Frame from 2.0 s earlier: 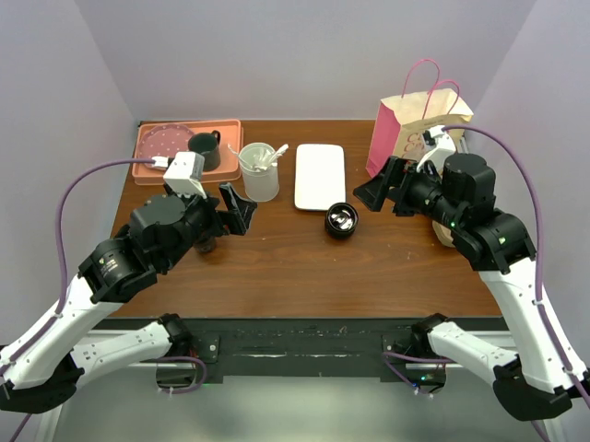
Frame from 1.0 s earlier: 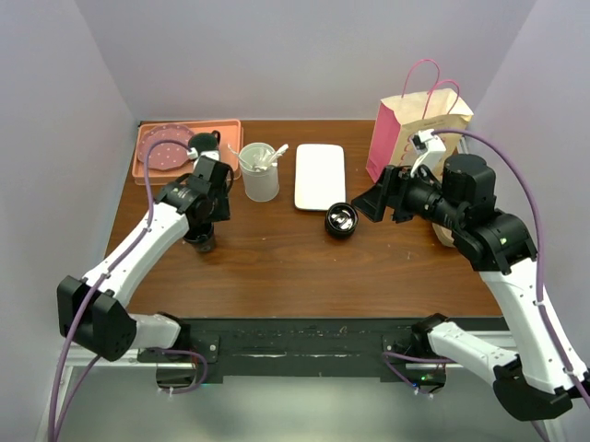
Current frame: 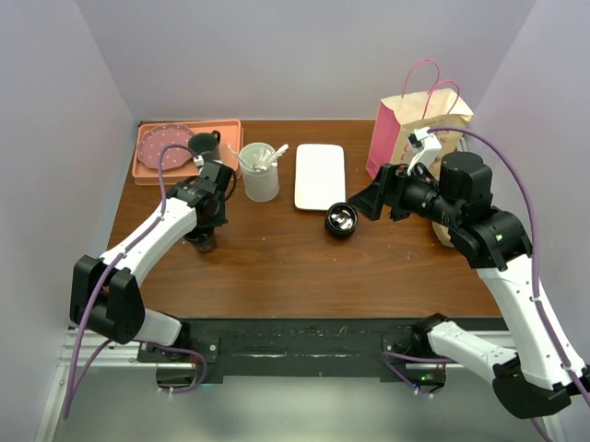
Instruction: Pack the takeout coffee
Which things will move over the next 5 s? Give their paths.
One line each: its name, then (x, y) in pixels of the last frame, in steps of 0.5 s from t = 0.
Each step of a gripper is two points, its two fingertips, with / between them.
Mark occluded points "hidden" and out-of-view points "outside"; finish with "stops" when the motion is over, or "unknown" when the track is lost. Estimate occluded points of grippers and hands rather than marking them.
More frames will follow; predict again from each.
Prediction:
translucent brown coffee cup: (202, 237) (202, 237) (202, 237) (202, 237) (204, 232) (204, 231) (201, 230) (200, 224) (201, 215) (203, 206) (238, 220)
robot's left gripper: (211, 222)/(212, 222) (210, 222)/(210, 222) (210, 221)/(211, 221) (210, 223)/(212, 223) (211, 221)/(211, 221) (211, 220)/(211, 220) (206, 217)/(206, 217) (204, 209)/(204, 209) (211, 206)/(211, 206) (210, 195)/(210, 195) (247, 189)/(247, 189)
robot's right gripper: (350, 199)/(373, 195) (348, 199)/(372, 195) (347, 199)/(371, 195) (347, 199)/(371, 195) (347, 199)/(371, 195) (346, 199)/(370, 196) (346, 199)/(370, 196) (345, 198)/(368, 194) (344, 198)/(367, 195) (344, 198)/(367, 195) (353, 187)/(379, 187)

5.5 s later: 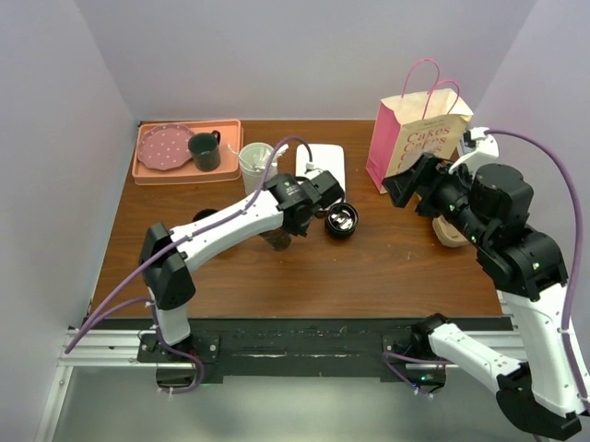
translucent brown coffee cup: (275, 235) (283, 245) (292, 254) stops
robot's left gripper: (287, 226)/(287, 226) (299, 246)/(299, 246) (303, 247)/(307, 249) (293, 228)/(318, 236) (256, 235)/(285, 242) (243, 234)/(273, 242) (243, 237)/(273, 245) (244, 237)/(273, 245) (243, 237)/(273, 245) (238, 238)/(269, 246) (238, 238)/(268, 247)
robot's right gripper: (385, 178)/(414, 183) (389, 178)/(419, 184) (386, 177)/(417, 183) (375, 193)/(399, 198) (339, 216)/(355, 218) (324, 211)/(337, 212) (328, 214)/(334, 215) (328, 213)/(333, 214) (327, 215)/(334, 215) (331, 214)/(333, 214) (333, 207)/(335, 207)

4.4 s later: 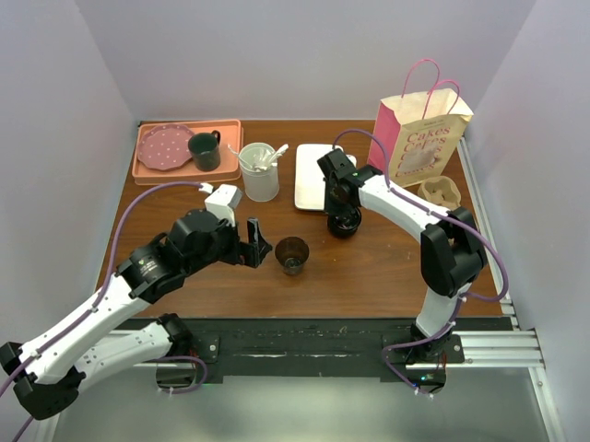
black coffee lid: (344, 218) (346, 216) (343, 216) (327, 233) (327, 255) (325, 258) (326, 261) (321, 251) (310, 213) (306, 203) (305, 204)
robot's left gripper: (239, 238)/(270, 246) (238, 238)/(268, 247) (240, 226)/(269, 241) (263, 196)/(281, 232) (306, 209)/(306, 249) (321, 228)/(313, 264) (324, 244)/(320, 257) (306, 249)/(305, 261) (304, 219)/(306, 225) (295, 203)/(296, 205) (296, 211)/(298, 212)
robot's right gripper: (331, 214)/(333, 214) (332, 209)/(334, 209) (327, 209)/(329, 209) (323, 243)/(323, 242) (329, 263)/(329, 262) (328, 266)/(328, 265) (325, 264)/(325, 263) (313, 225)/(313, 214) (341, 206)/(350, 190) (323, 200)/(332, 191) (322, 195)/(326, 193)

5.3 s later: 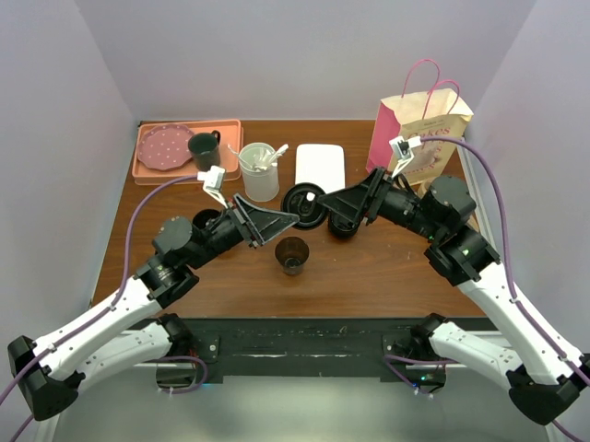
black coffee lid: (305, 205) (305, 206) (306, 207) (300, 225) (295, 244) (292, 250) (291, 250) (292, 250) (294, 249) stops
robot's left gripper: (295, 215)/(297, 215) (295, 214)/(297, 214) (293, 216)/(298, 218) (266, 217)/(286, 225) (260, 251)/(281, 257) (261, 252)/(279, 254) (259, 254)/(275, 254) (262, 254)/(276, 255) (265, 254)/(278, 255) stops
robot's right gripper: (319, 198)/(326, 196) (316, 206)/(325, 204) (317, 209)/(320, 208) (315, 214)/(319, 215) (304, 244)/(308, 245) (298, 248)/(302, 249) (295, 248)/(299, 249) (295, 248)/(300, 249) (297, 246)/(302, 247) (300, 244)/(305, 245) (300, 244)/(307, 246)

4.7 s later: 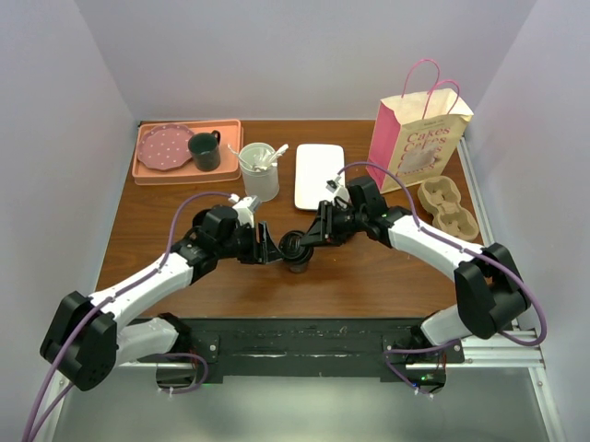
robot's left gripper: (269, 254)/(281, 255) (270, 255)/(282, 256) (272, 251)/(284, 252) (272, 250)/(285, 251) (277, 239)/(291, 241) (281, 237)/(295, 239) (284, 242)/(298, 245) (289, 243)/(301, 245) (291, 243)/(300, 245) stops
robot's right gripper: (301, 243)/(307, 245) (302, 243)/(308, 245) (308, 242)/(315, 245) (311, 246)/(319, 249) (314, 241)/(328, 244) (310, 242)/(325, 246) (312, 244)/(319, 246) (311, 245)/(318, 246) (312, 249)/(323, 251) (313, 254)/(321, 255) (316, 257)/(321, 258)

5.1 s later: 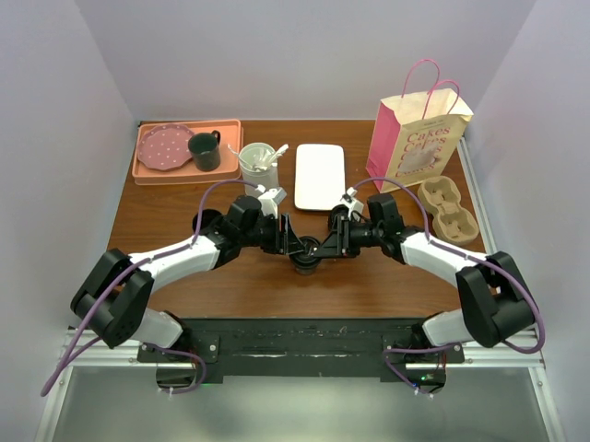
robot's left gripper: (292, 246)/(302, 248) (292, 246)/(302, 248) (292, 245)/(302, 247) (293, 245)/(303, 246) (293, 244)/(303, 246) (294, 244)/(303, 245) (293, 244)/(303, 245) (292, 243)/(303, 245) (287, 247)/(300, 247) (281, 251)/(300, 250) (280, 251)/(299, 251)
robot's right gripper: (316, 257)/(321, 258) (316, 257)/(321, 259) (316, 239)/(328, 243) (315, 245)/(324, 247) (315, 244)/(324, 244) (317, 243)/(322, 243) (317, 246)/(321, 246) (315, 242)/(322, 242) (312, 236)/(328, 237) (314, 248)/(328, 249) (308, 252)/(320, 252)

